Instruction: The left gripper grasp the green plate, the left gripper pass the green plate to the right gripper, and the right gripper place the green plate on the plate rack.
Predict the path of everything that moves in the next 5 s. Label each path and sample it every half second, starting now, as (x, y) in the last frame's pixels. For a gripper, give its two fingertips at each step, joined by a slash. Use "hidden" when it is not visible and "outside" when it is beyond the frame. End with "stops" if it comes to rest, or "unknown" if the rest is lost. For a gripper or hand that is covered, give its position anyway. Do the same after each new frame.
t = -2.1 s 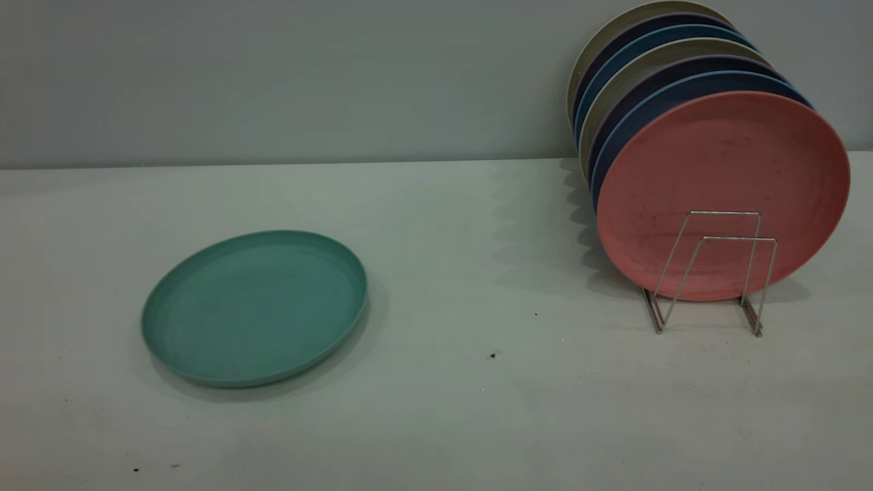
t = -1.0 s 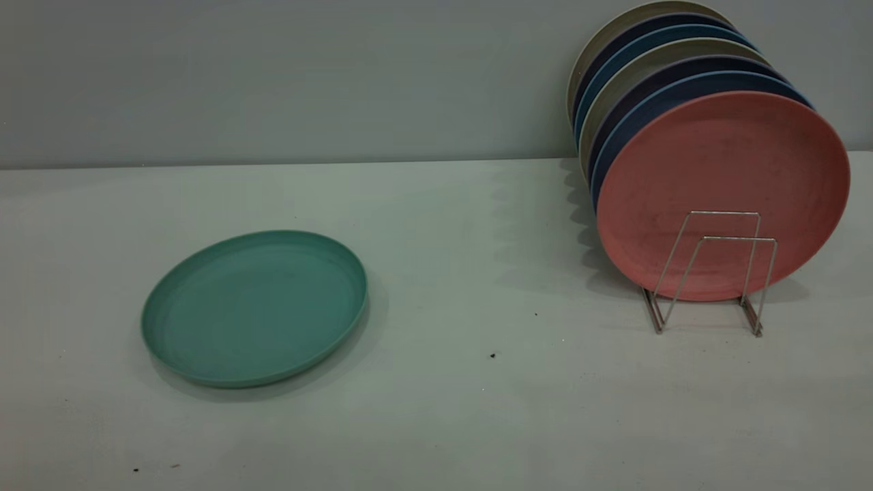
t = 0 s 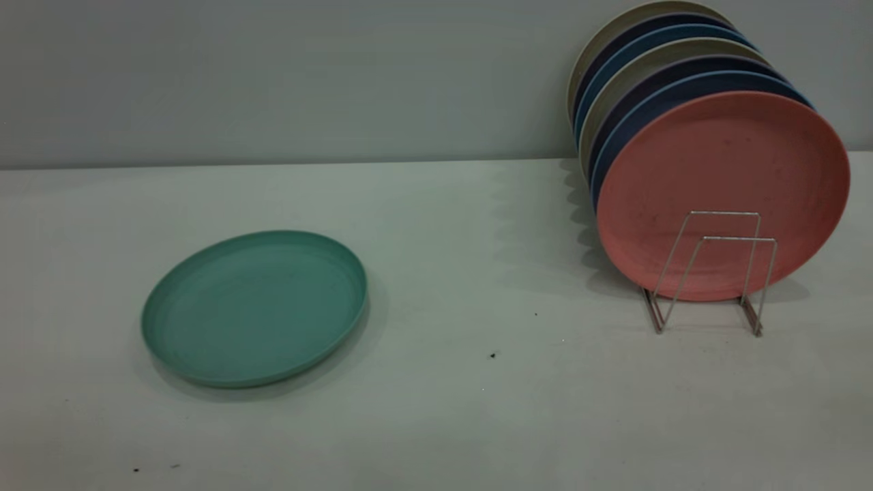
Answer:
green plate: (255, 308) (255, 308) (255, 308) (255, 308) (255, 308) (256, 306) (277, 259) (299, 212) (334, 181) (413, 201) (465, 206)
robot's left gripper: outside outside (78, 273)/(140, 238) (154, 318)/(202, 279) (149, 370)/(194, 330) (165, 383)/(204, 349) (182, 357)/(184, 356) (185, 267)/(186, 266) (214, 192)/(214, 192) (295, 207)/(296, 206) (343, 212)/(344, 211)
robot's right gripper: outside outside outside outside outside outside outside outside (752, 131)/(786, 145) (632, 178)/(655, 193) (583, 211)/(606, 223)

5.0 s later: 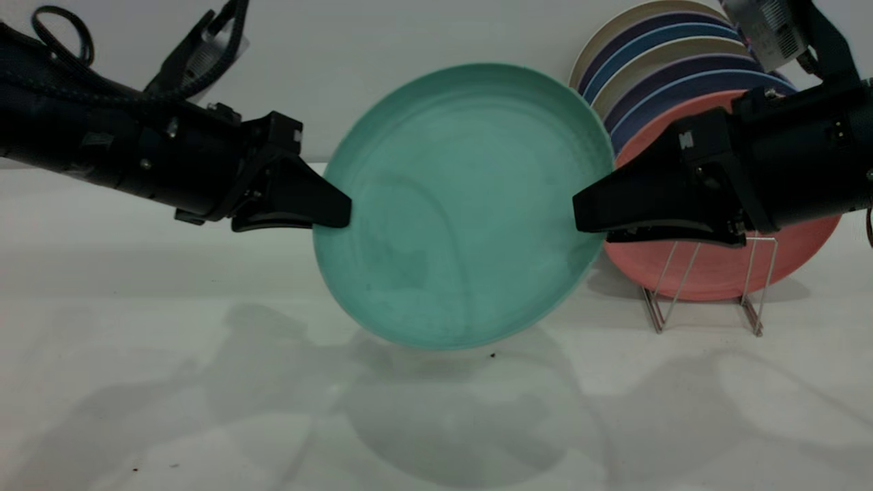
green plate: (465, 206) (513, 220) (530, 223) (535, 233) (574, 222) (661, 180) (747, 138) (777, 122) (783, 104) (772, 121) (762, 134)
robot's left gripper: (343, 212)/(344, 211) (388, 223)/(390, 223) (390, 224)/(397, 219) (363, 272)/(406, 250) (167, 312)/(209, 308) (101, 310)/(149, 309) (103, 301)/(151, 301) (104, 297)/(152, 297) (104, 295)/(153, 295) (105, 291)/(154, 291) (106, 287)/(155, 287)
robot's right gripper: (583, 211)/(606, 223) (594, 222)/(617, 231) (610, 226)/(617, 228) (612, 230)/(619, 232) (637, 237)/(643, 235) (725, 173)/(725, 164) (807, 64)/(806, 54) (821, 49)/(819, 39) (835, 3)/outside (812, 52)/(811, 42) (800, 68)/(799, 59)

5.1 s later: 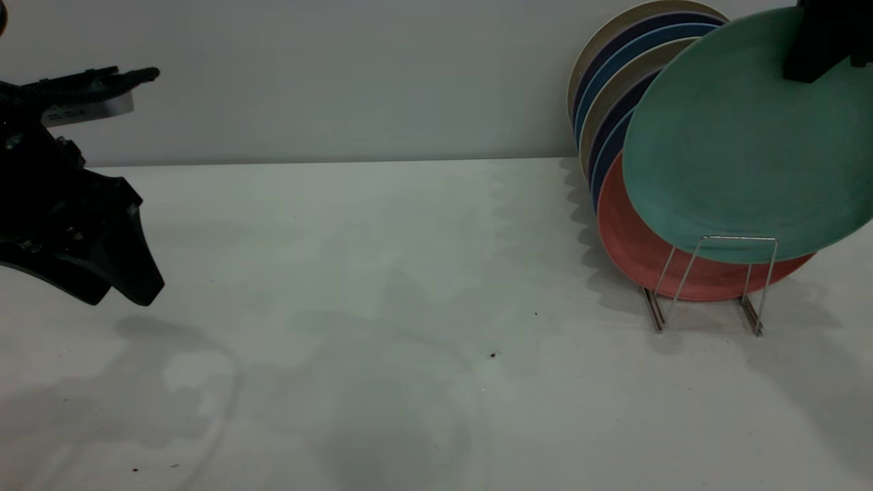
green plate: (760, 135) (745, 194) (738, 220) stops
robot's left gripper: (106, 287)/(155, 287) (105, 287)/(155, 287) (65, 294)/(120, 295) outside outside outside outside outside outside outside outside
robot's right gripper: (799, 70)/(798, 60) (779, 91)/(779, 67) (783, 90)/(794, 72) outside outside outside outside outside outside outside outside

